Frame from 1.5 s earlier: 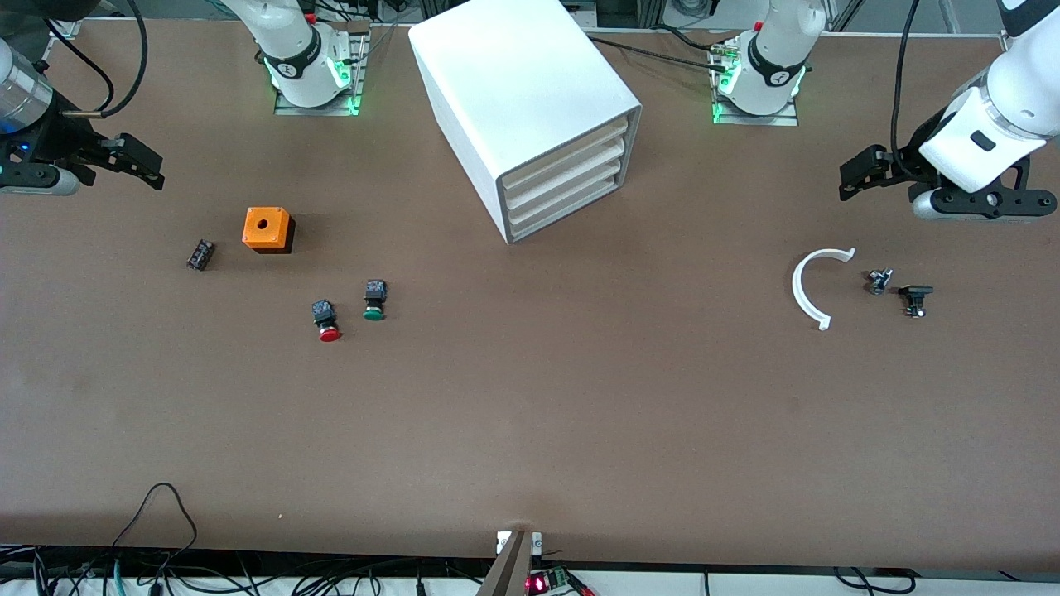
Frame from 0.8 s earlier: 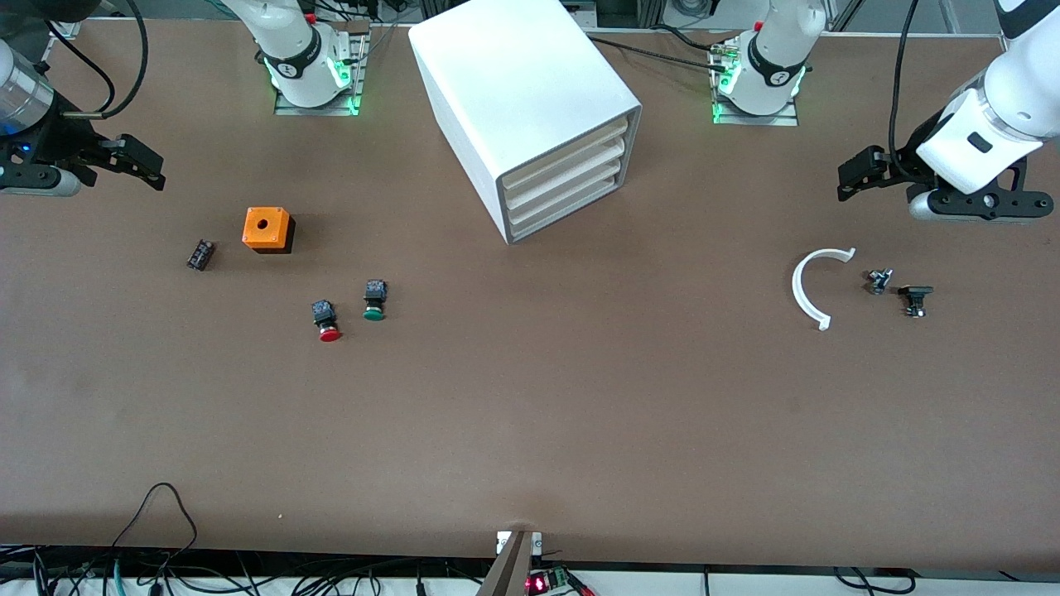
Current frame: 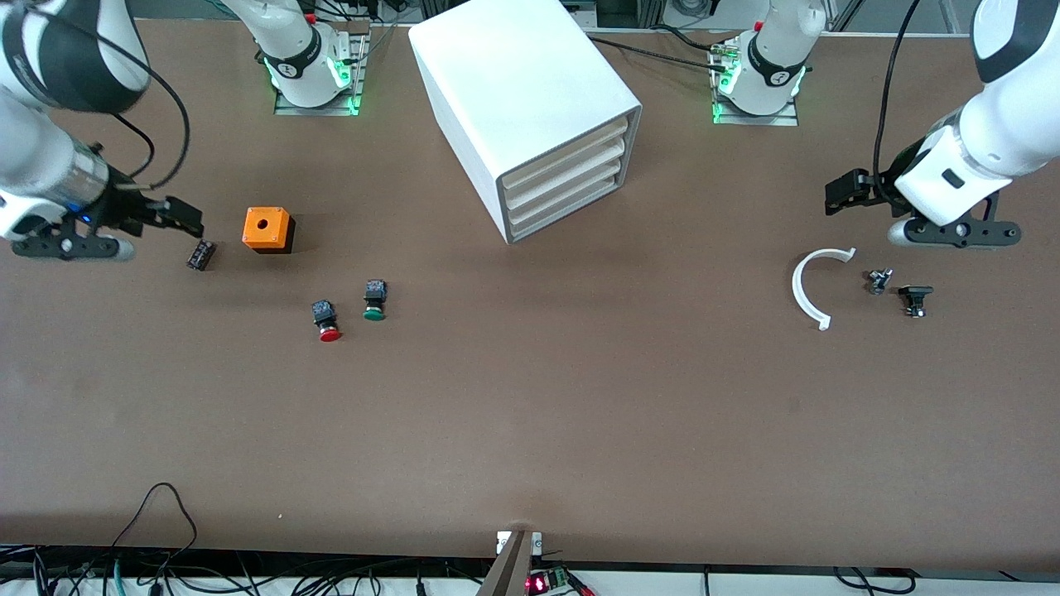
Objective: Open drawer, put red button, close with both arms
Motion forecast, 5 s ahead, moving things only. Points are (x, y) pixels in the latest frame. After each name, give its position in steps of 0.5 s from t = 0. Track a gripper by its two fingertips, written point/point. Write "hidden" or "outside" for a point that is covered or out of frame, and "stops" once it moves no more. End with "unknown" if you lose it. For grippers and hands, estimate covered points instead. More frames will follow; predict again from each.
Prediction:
red push button: (326, 321) (326, 321) (326, 321) (326, 321) (326, 321) (326, 321) (326, 321) (322, 329) (312, 344) (362, 333) (464, 290)
white drawer: (538, 109) (538, 109) (538, 109) (551, 135) (566, 166) (581, 195) (589, 209) stops
robot's left gripper: (829, 209)/(890, 211) (739, 226)/(785, 230) (621, 192)/(651, 200) (581, 157)/(612, 169) (584, 166)/(600, 172) (628, 224)/(637, 228) (647, 259)/(671, 266) (739, 283)/(776, 296) (861, 250)/(919, 262) (876, 231)/(943, 238) (874, 232)/(940, 238)
robot's right gripper: (142, 231)/(198, 233) (232, 290)/(281, 284) (267, 316)/(312, 309) (289, 318)/(332, 309) (299, 314)/(340, 303) (302, 313)/(343, 302) (309, 312)/(338, 304) (314, 314)/(332, 310) (288, 333)/(309, 328) (339, 333)/(362, 322) (479, 276)/(494, 255)

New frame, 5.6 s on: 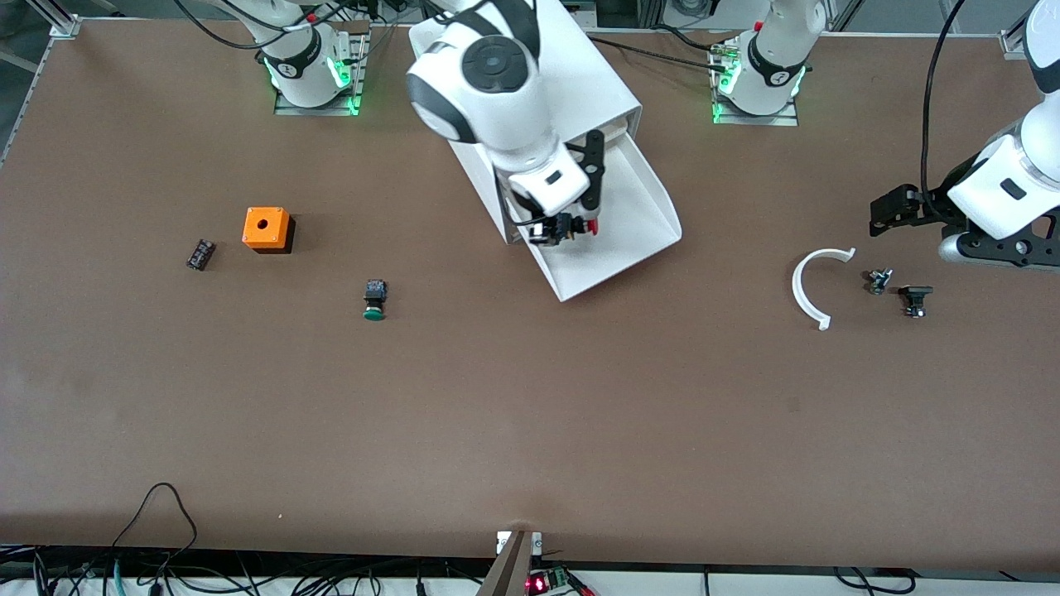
red push button: (573, 227) (585, 217) (581, 223) (581, 223) (581, 223) (581, 223) (574, 211) (559, 186) (552, 174) hidden hidden
white drawer: (591, 214) (591, 214) (591, 214) (591, 214) (591, 214) (591, 214) (584, 200) (569, 174) (553, 141) (541, 115) (538, 109)
robot's left gripper: (874, 230)/(941, 236) (881, 230)/(947, 235) (878, 228)/(944, 232) (878, 228)/(944, 232) (857, 237)/(920, 242) (760, 286)/(811, 287) (667, 293)/(710, 284) (612, 246)/(653, 235) (593, 204)/(635, 198) (582, 191)/(625, 187) (583, 195)/(627, 191)
robot's right gripper: (552, 243)/(554, 223) (567, 236)/(565, 218) (566, 241)/(563, 220) (564, 257)/(570, 214) (470, 311)/(507, 269) (328, 352)/(383, 332) (256, 315)/(311, 321) (146, 261)/(205, 280) (71, 230)/(135, 244) (86, 221)/(151, 231) (85, 204)/(148, 210)

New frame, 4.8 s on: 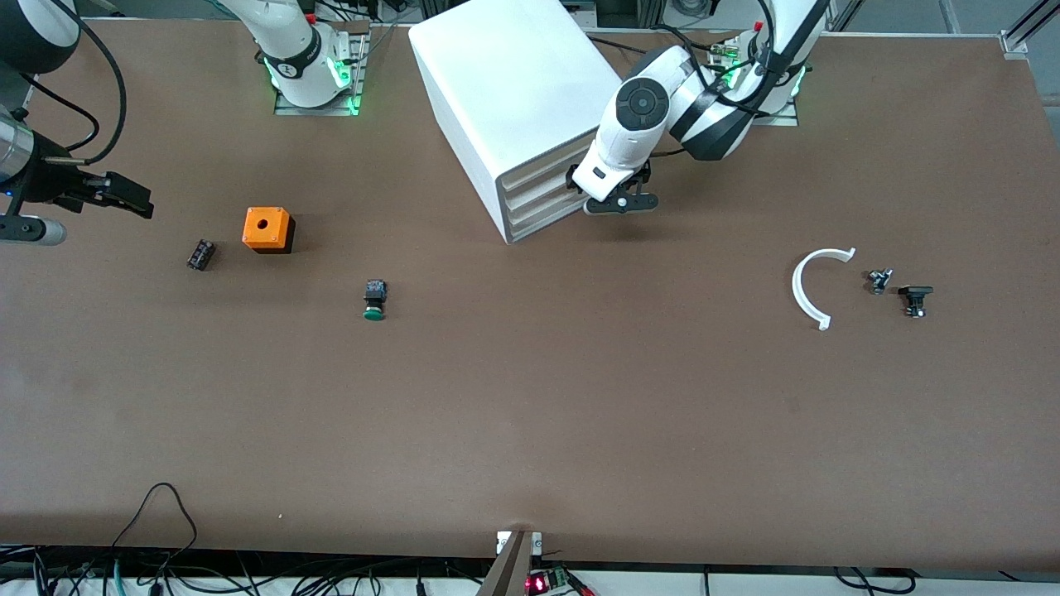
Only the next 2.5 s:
robot's left gripper: (581, 189)/(624, 186) (611, 232)/(654, 222) (732, 269)/(782, 258) (859, 209)/(921, 202) stops

